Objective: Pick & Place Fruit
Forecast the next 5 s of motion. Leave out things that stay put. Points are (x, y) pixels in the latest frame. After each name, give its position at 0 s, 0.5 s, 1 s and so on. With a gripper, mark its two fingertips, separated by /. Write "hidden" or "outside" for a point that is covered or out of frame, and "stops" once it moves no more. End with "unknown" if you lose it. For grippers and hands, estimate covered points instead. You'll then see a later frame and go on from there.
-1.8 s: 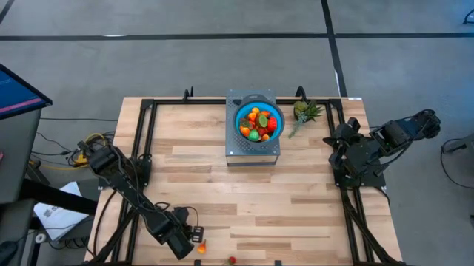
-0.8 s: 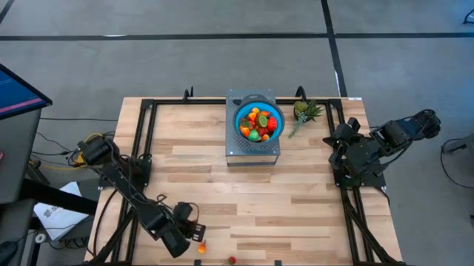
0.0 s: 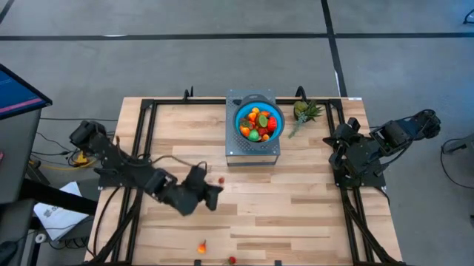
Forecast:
small red strawberry: (221, 180) (236, 137) (243, 115) (246, 118) (248, 121) (251, 123) stops
robot's left gripper: (223, 188)/(223, 188) (239, 146)/(240, 146) (246, 122)/(246, 122) (255, 119)/(255, 119) (255, 117)/(256, 120) (255, 120)/(258, 125) (248, 133)/(249, 138) (242, 179)/(242, 180) (252, 208)/(252, 208) (246, 244)/(246, 244) (206, 241)/(206, 241)

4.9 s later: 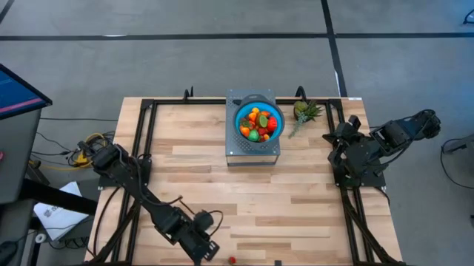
robot's left gripper: (209, 243)/(209, 243) (197, 245)/(197, 245) (192, 243)/(200, 252) (199, 241)/(206, 253) (196, 239)/(202, 250) (193, 239)/(198, 247) stops

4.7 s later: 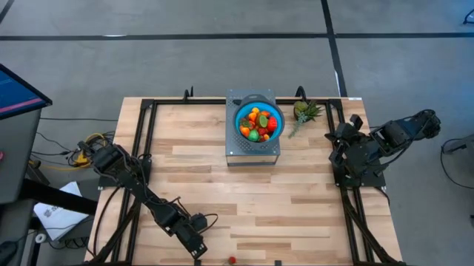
orange toy pear: hidden hidden hidden (238, 195) (248, 156) (249, 125) stops
robot's left gripper: (195, 241)/(199, 246) (198, 238)/(202, 242) (215, 229)/(219, 233) (237, 193)/(240, 196) (252, 154)/(254, 158) (249, 118)/(252, 122) (247, 112)/(252, 118) (247, 112)/(252, 118) (247, 112)/(252, 117) (250, 119)/(254, 124) (252, 154)/(253, 158)

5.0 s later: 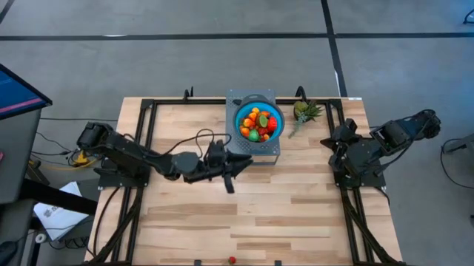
robot's left gripper: (252, 154)/(253, 158) (251, 159)/(252, 161) (251, 160)/(252, 162) (251, 160)/(252, 161) (251, 159)/(252, 161) (251, 160)/(251, 162) (244, 198)/(244, 200) (238, 205)/(238, 205) stops
robot's right gripper: (320, 142)/(320, 142) (320, 142)/(320, 142) (318, 145)/(318, 145) (314, 153)/(314, 153) (309, 176)/(309, 176) (290, 193)/(290, 193) (280, 201)/(280, 201) (298, 188)/(298, 188) (302, 175)/(302, 175) (296, 172)/(296, 172) (284, 172)/(284, 172)

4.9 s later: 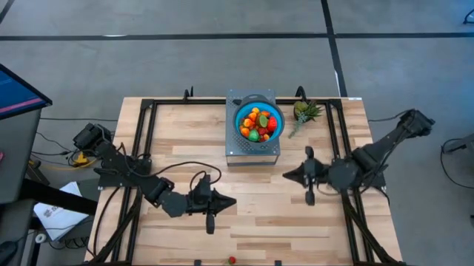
red strawberry with green top: (232, 260) (232, 260) (232, 260) (232, 260) (232, 260) (232, 260) (232, 260) (232, 260) (233, 260) (236, 259) (239, 253)
robot's left gripper: (236, 201)/(236, 201) (237, 212)/(237, 212) (251, 234)/(251, 234) (229, 263)/(229, 263) (224, 263)/(224, 263) (226, 258)/(226, 262) (227, 256)/(228, 265) (227, 255)/(227, 263) (231, 258)/(230, 264) (232, 259)/(232, 259) (235, 254)/(235, 254)
robot's right gripper: (283, 177)/(283, 177) (293, 160)/(293, 160) stops

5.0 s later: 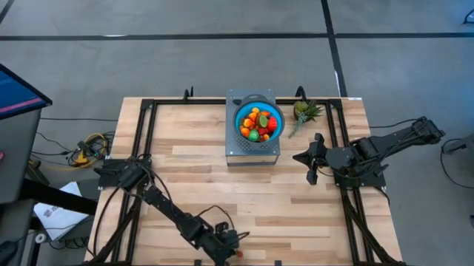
red strawberry with green top: (239, 253) (261, 212) (260, 152) (260, 131) stops
robot's left gripper: (235, 254)/(235, 254) (257, 215)/(257, 215) (259, 146)/(259, 146) (259, 130)/(259, 130) (259, 127)/(259, 127) (257, 123)/(261, 128) (259, 127)/(261, 130) (262, 136)/(262, 136) (235, 141)/(235, 141) (210, 143)/(210, 143) (200, 146)/(200, 146)
robot's right gripper: (293, 158)/(293, 158) (293, 158)/(293, 158) (293, 158)/(293, 158) (293, 157)/(293, 157) (293, 157)/(293, 157) (293, 157)/(293, 157) (293, 158)/(293, 158) (293, 154)/(293, 154) (302, 148)/(302, 148) (318, 140)/(318, 140) (326, 137)/(326, 137)

